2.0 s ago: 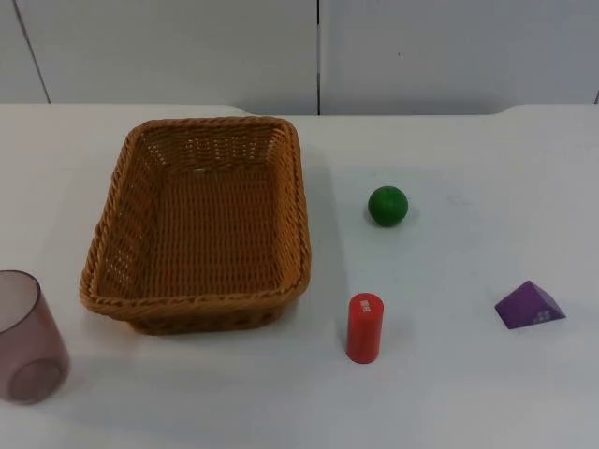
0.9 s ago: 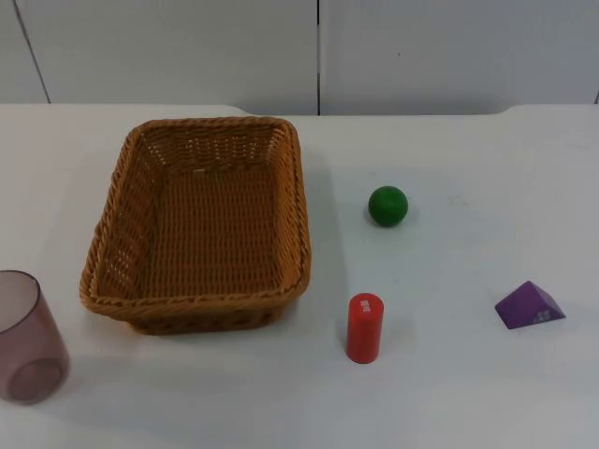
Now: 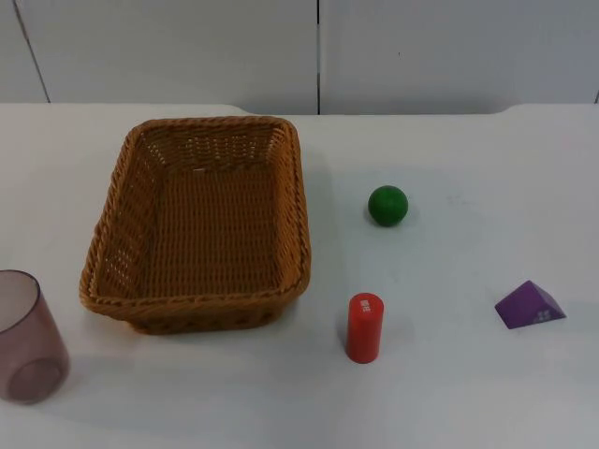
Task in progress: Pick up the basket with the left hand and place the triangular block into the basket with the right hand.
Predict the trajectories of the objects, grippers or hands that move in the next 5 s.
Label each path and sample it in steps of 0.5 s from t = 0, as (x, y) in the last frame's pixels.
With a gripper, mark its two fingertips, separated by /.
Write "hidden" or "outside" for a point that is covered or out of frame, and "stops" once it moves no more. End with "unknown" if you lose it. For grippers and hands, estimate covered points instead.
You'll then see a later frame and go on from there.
brown wicker basket: (203, 224) (203, 224) (203, 224) (203, 224) (203, 224) (203, 224) (208, 225) (225, 162) (246, 143) (268, 139) (264, 141)
robot's left gripper: outside outside/(56, 77) (35, 146)/(115, 130) (96, 215)/(169, 203) (115, 218)/(184, 205) (126, 235)/(173, 226) (146, 233)/(156, 231) (156, 175)/(166, 171) (132, 138)/(144, 132) (181, 133)/(194, 128) (181, 136)/(194, 131)

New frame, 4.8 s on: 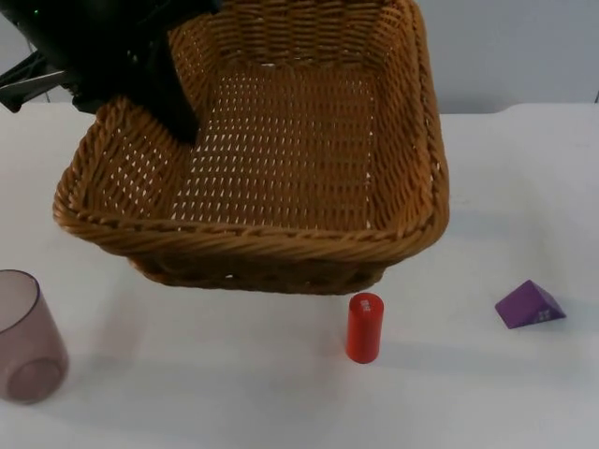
brown wicker basket: (265, 140) (263, 141) (264, 141) (264, 140) (264, 141) (264, 141) (265, 142) (266, 139) (286, 135) (311, 131) (330, 128)
purple triangular block: (530, 306) (530, 306) (530, 306) (530, 306) (528, 304) (518, 279) (548, 144) hidden hidden hidden (368, 77)
robot's left gripper: (183, 136)/(196, 131) (181, 136)/(194, 131) (181, 136)/(194, 131) (181, 136)/(194, 131) (181, 136)/(194, 131) (181, 137)/(194, 131) (182, 137)/(195, 132) (183, 135)/(196, 129) (218, 120)/(231, 112) (236, 127)/(249, 120) (227, 131)/(240, 124)
robot's right gripper: outside outside (567, 294)/(577, 236) (558, 343)/(544, 279) (551, 324)/(544, 297) (531, 297)/(539, 278) (541, 174)/(568, 169) outside outside (377, 30)/(408, 22) (376, 85)/(405, 75)

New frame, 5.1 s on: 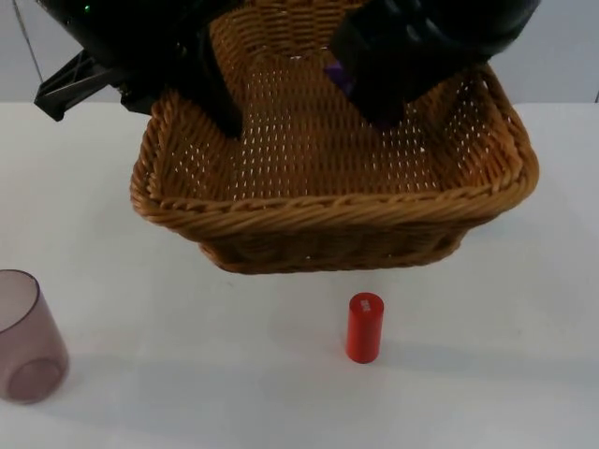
brown wicker basket: (330, 128) (328, 129) (328, 130) (324, 134) (319, 130) (294, 148) (245, 181) (238, 199) (239, 206) (233, 217) (230, 224)
purple triangular block: (367, 90) (348, 119) (340, 139) (336, 141) (330, 137) (308, 156) (261, 194) (253, 213) (255, 217) (249, 229) (246, 237)
robot's left gripper: (227, 131)/(240, 124) (226, 130)/(239, 123) (225, 130)/(238, 123) (223, 134)/(236, 127) (222, 133)/(235, 127) (206, 151)/(219, 146) (162, 188)/(173, 184) (176, 199)/(185, 195) (180, 216)/(188, 212) (177, 225)/(186, 221) (171, 230)/(179, 226)
robot's right gripper: (375, 95)/(404, 85) (355, 128)/(383, 115) (339, 132)/(386, 111) (329, 41)/(417, 10) outside outside outside outside outside outside outside

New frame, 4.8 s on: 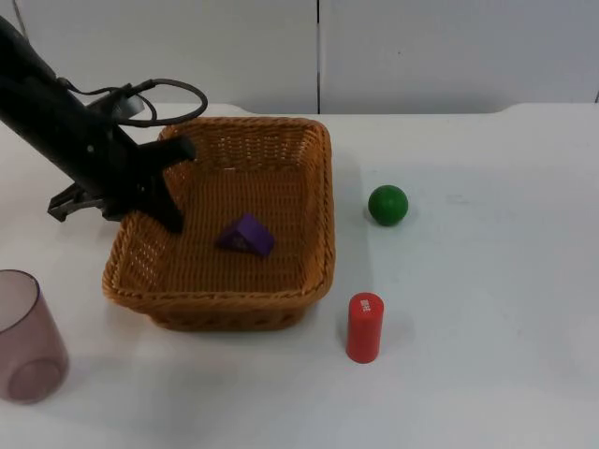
robot's left gripper: (171, 230)/(179, 226) (171, 232)/(179, 228) (146, 228)/(207, 201) (91, 158)/(164, 138) outside outside outside outside outside stops

